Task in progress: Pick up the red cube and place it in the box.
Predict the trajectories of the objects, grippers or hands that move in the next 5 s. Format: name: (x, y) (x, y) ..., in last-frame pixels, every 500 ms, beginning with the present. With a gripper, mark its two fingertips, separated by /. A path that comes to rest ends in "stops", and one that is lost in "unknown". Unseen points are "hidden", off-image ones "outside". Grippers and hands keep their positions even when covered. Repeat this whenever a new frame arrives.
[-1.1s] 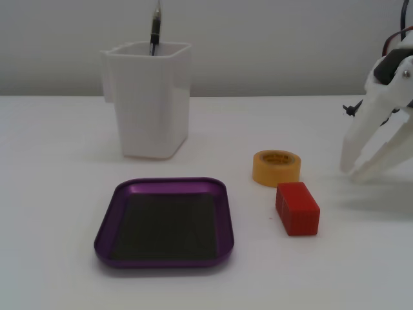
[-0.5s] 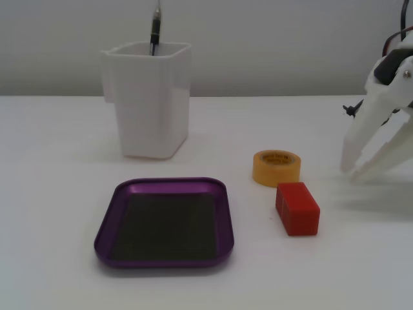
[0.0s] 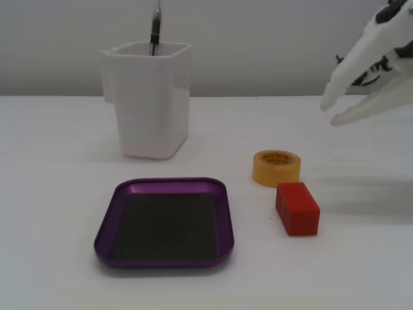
red block: (297, 209) (297, 209) (297, 209) (297, 209) (299, 180) (270, 161) (196, 158) (182, 170) (185, 190) (185, 194) (185, 194)
gripper: (333, 127)/(330, 123) (300, 146)/(252, 134) (323, 191)/(265, 194) (338, 212)/(283, 217) (335, 221)/(325, 221) (274, 128)/(264, 125) (190, 165)/(182, 161) (191, 190)/(182, 187) (198, 203)/(189, 200) (188, 122)/(142, 102) outside

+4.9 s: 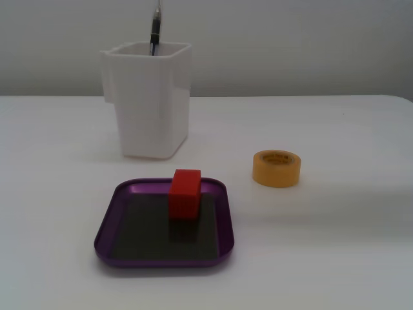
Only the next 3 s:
gripper: outside (358, 78)/(316, 56) (363, 168)/(328, 147) (373, 207)/(337, 190) (375, 205)/(371, 204) stops

